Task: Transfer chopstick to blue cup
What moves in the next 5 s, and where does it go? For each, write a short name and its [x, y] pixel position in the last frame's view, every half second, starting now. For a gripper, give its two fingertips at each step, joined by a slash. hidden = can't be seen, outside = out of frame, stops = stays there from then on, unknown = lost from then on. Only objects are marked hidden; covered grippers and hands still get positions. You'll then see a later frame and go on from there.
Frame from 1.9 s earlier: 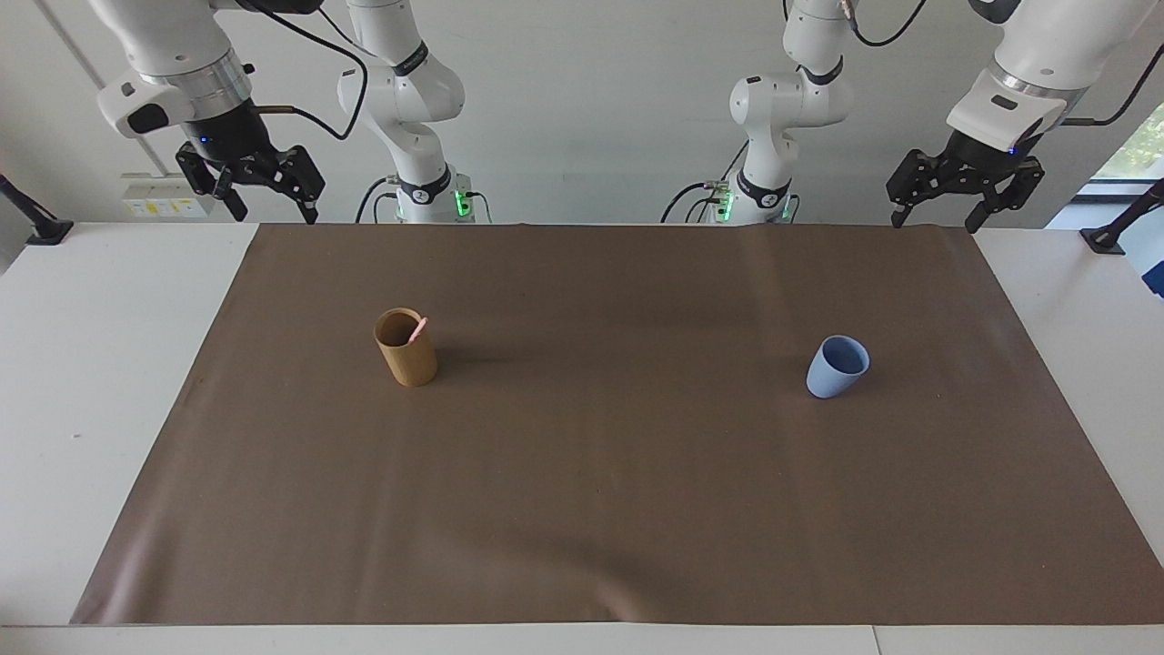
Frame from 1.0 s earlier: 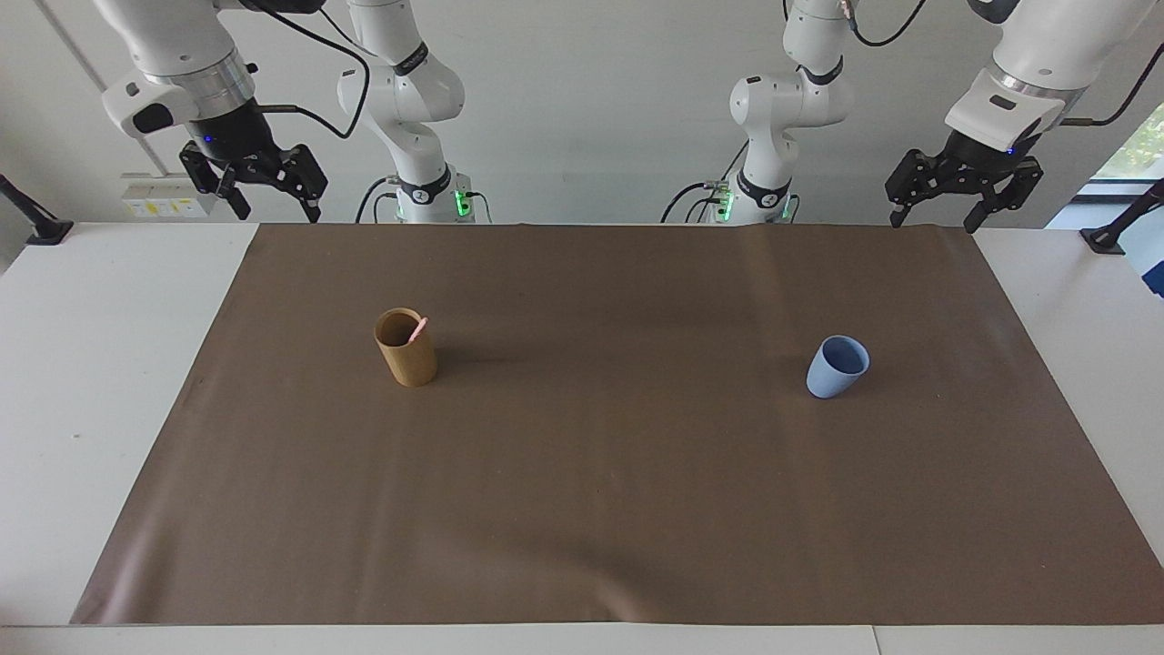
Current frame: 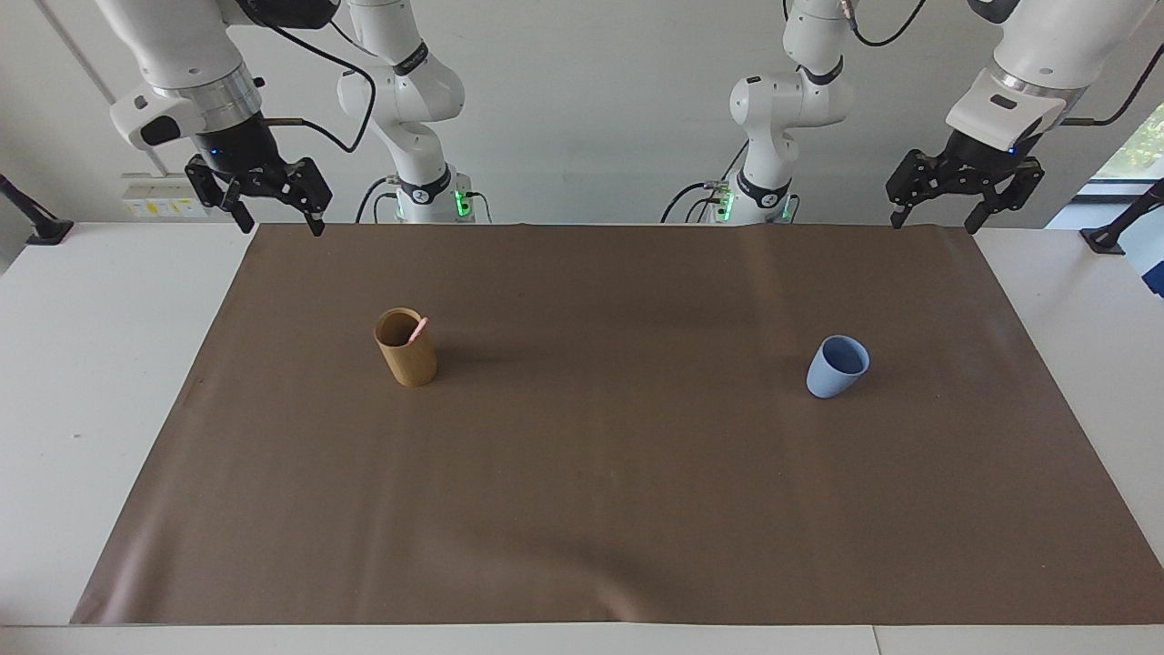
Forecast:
robot's left gripper: [901, 224]/[970, 228] [909, 228]/[979, 233] [910, 228]/[979, 234] [909, 228]/[979, 234] [909, 234]/[979, 240] [903, 237]/[972, 244] [900, 237]/[969, 244] [900, 237]/[969, 244] [899, 237]/[969, 244] [895, 241]/[963, 248] [886, 261]/[952, 268]
robot's right gripper: [251, 229]/[317, 231] [251, 229]/[317, 231] [311, 265]/[375, 241] [352, 312]/[405, 279] [374, 326]/[420, 290] [385, 331]/[428, 295] [385, 331]/[429, 295] [385, 331]/[429, 295] [389, 331]/[428, 298] [391, 335]/[424, 308] [410, 353]/[441, 325]

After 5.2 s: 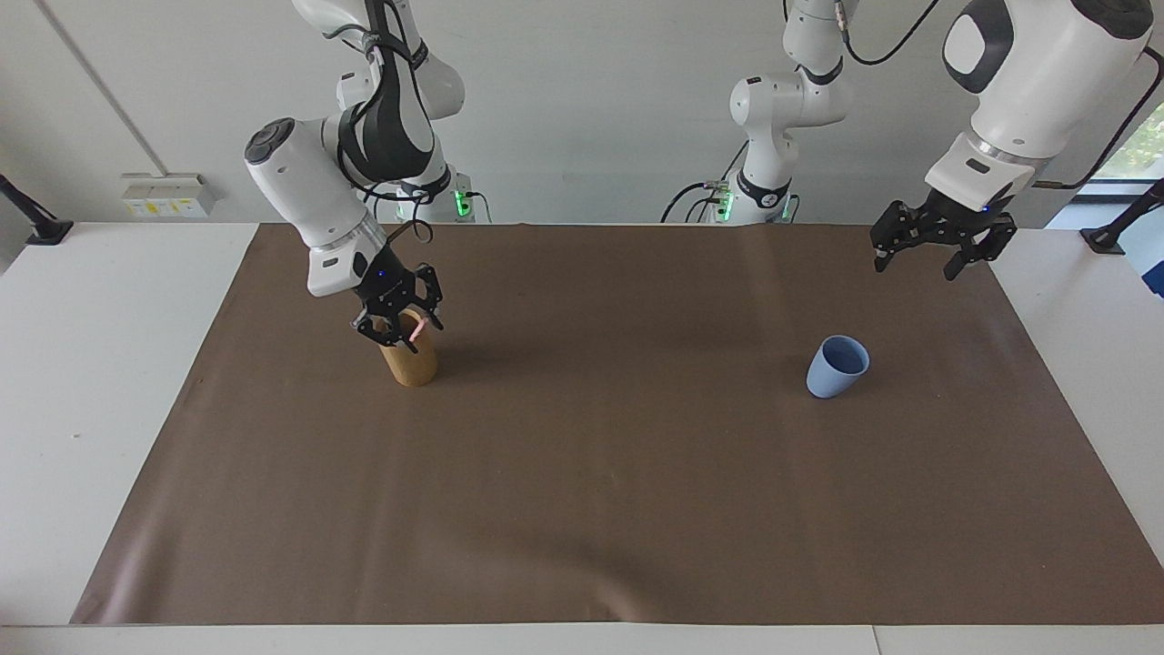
pink chopstick: [415, 337] [415, 337] [415, 337] [416, 337] [416, 337] [418, 337] [418, 337] [414, 324] [398, 294] [397, 268] [440, 263]
blue cup: [837, 366] [837, 366] [837, 366] [837, 366] [837, 366] [812, 354] [696, 340] [612, 329] [586, 330] [592, 334] [593, 338]
robot's left gripper: [883, 268]/[949, 275] [878, 281]/[941, 287] [855, 332]/[912, 337] [851, 362]/[901, 369] [844, 370]/[865, 373] [836, 359]/[838, 359] [714, 343]/[716, 343] [623, 328]/[625, 328] [603, 332]/[605, 331] [606, 333]/[613, 333] [605, 332]/[650, 334]
robot's right gripper: [414, 351]/[440, 329] [419, 348]/[434, 335] [420, 346]/[435, 332] [418, 342]/[433, 327] [418, 338]/[432, 325] [421, 332]/[432, 322] [421, 330]/[428, 324] [414, 327]/[418, 323] [400, 294]/[405, 290] [387, 267]/[393, 263] [427, 261]/[432, 258]

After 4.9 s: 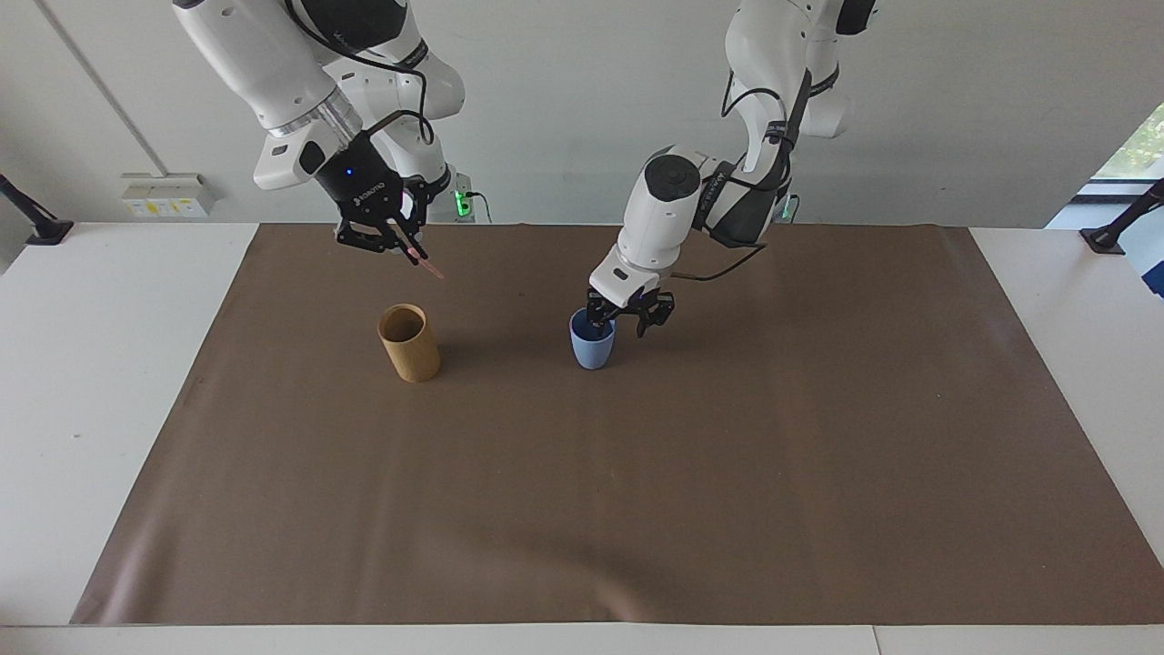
pink chopstick: [422, 260] [492, 271] [564, 294] [582, 319] [597, 342] stops
robot's left gripper: [601, 334]/[636, 335] [676, 306]/[730, 312] [777, 281]/[836, 291] [850, 230]/[919, 237] [855, 215]/[922, 221] [878, 216]/[944, 220] stops
robot's right gripper: [417, 261]/[423, 258] [479, 273]/[484, 270] [561, 291]/[567, 288] [579, 319]/[584, 316] [577, 324]/[604, 311] [508, 317]/[566, 299] [381, 263]/[445, 257] [276, 207]/[344, 213] [236, 203]/[300, 213] [246, 207]/[311, 214] [247, 207]/[312, 214]

